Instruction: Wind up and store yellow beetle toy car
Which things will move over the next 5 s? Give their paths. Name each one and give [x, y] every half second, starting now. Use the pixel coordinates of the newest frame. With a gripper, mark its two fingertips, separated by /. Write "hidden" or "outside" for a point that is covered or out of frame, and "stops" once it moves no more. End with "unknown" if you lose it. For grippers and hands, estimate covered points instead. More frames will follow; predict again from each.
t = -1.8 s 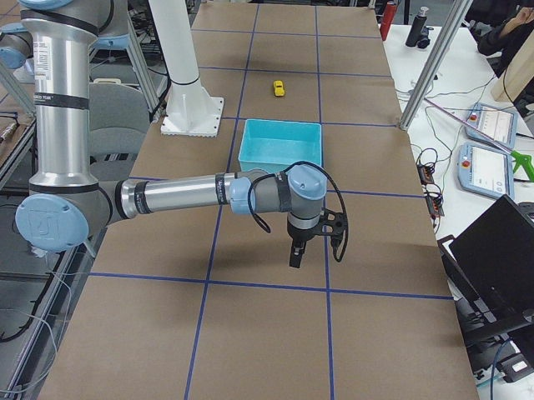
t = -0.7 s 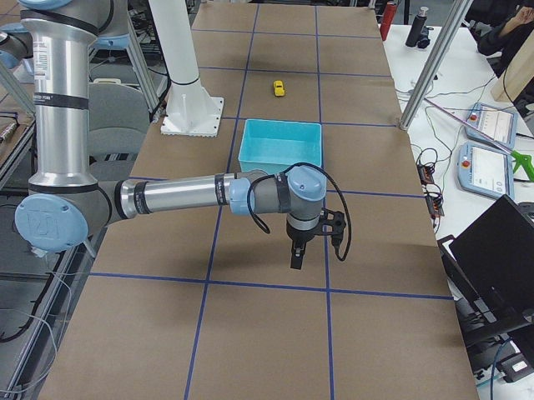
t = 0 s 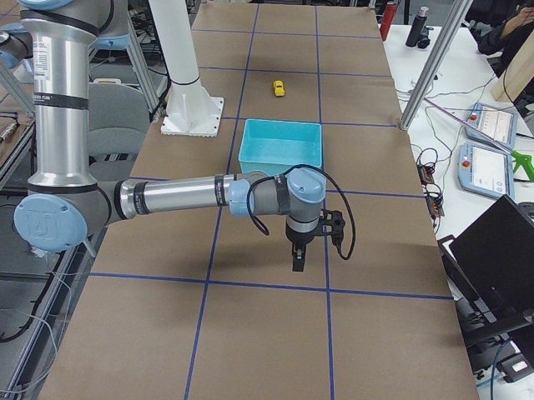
robot's left gripper: [305, 3]/[301, 9] [308, 21]/[300, 27] [304, 43]/[293, 50] [298, 60]/[283, 65] [288, 75]/[271, 77] [282, 85]/[266, 84] [284, 89]/[268, 89] [287, 90]/[272, 90] [285, 92]/[269, 92] [286, 94]/[270, 95] [284, 95]/[272, 96]

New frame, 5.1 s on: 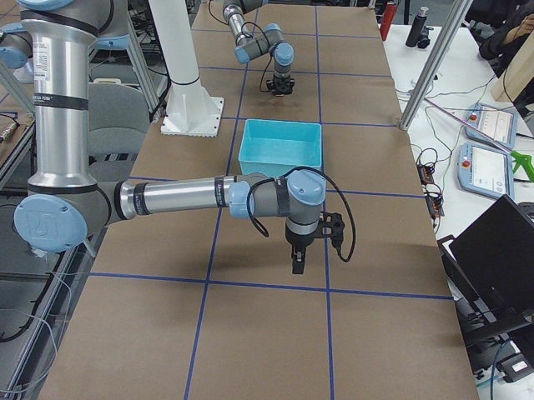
yellow beetle toy car: [279, 88] [289, 80] [298, 72] [300, 70] [302, 67] stops
robot's left gripper: [283, 96]/[273, 96] [287, 90]/[278, 91] [301, 78]/[292, 79] [303, 73]/[294, 73] [305, 74]/[296, 73] stops

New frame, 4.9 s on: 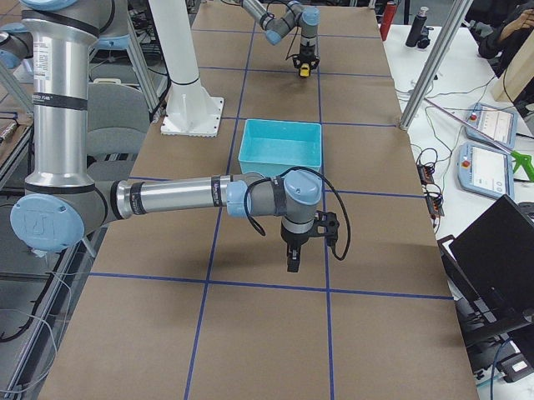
yellow beetle toy car: [305, 71] [304, 69] [303, 67] [302, 66] [301, 64] [300, 63] [299, 62] [298, 62] [298, 61] [296, 65] [294, 80]
robot's left gripper: [306, 78]/[298, 77] [306, 75]/[298, 75] [305, 74]/[297, 74] [304, 74]/[296, 73] [303, 72]/[295, 72] [302, 71]/[293, 71] [301, 71]/[293, 70] stops

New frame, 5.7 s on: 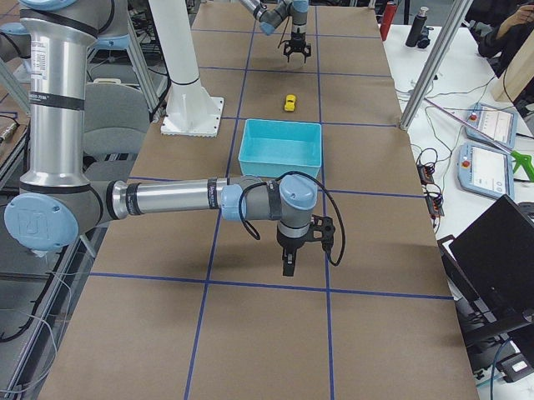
yellow beetle toy car: [290, 102] [283, 122] hidden hidden hidden hidden [283, 124] stops
robot's left gripper: [302, 67]/[287, 66] [302, 67]/[287, 66] [305, 62]/[290, 63] [310, 43]/[299, 49] [309, 27]/[304, 34] [303, 9]/[301, 15] outside/[293, 2] stops
robot's right gripper: [288, 245]/[287, 273] [288, 245]/[287, 272] [296, 234]/[296, 261] [325, 197]/[328, 223] [323, 140]/[334, 159] [296, 95]/[313, 107] [265, 100]/[286, 103] [265, 106]/[285, 106] [270, 114]/[289, 112] [276, 120]/[294, 117] [280, 123]/[299, 120]

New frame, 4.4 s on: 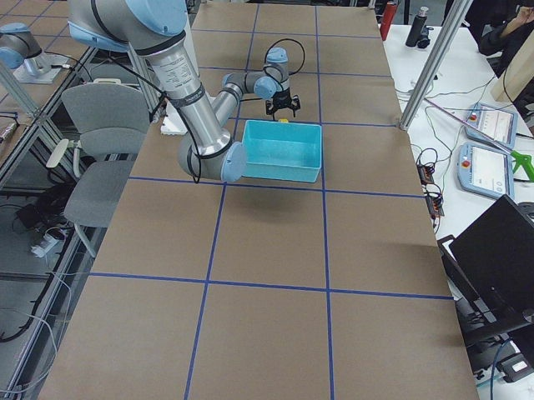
yellow beetle toy car: [283, 124] [283, 124] [284, 124] [285, 124] [285, 124] [286, 122] [288, 119] [291, 116] [293, 120] [289, 138] [286, 155]
robot's right gripper: [275, 119]/[293, 116] [279, 122]/[298, 119] [282, 125]/[300, 122] [279, 126]/[298, 122] [279, 125]/[297, 122] [279, 127]/[295, 125] [282, 112]/[291, 110] [286, 89]/[296, 88] [288, 124]/[298, 123] [286, 154]/[296, 152] [280, 155]/[293, 153]

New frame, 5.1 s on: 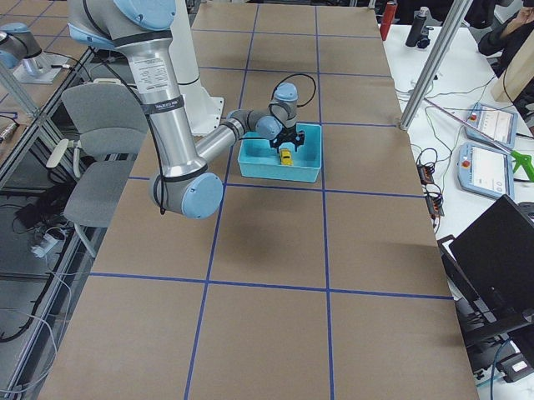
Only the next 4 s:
robot's right gripper: [279, 153]/[294, 152] [284, 126]/[306, 129] [319, 147]/[337, 162] [310, 230]/[317, 256] [304, 249]/[309, 276] [310, 244]/[312, 271] stops

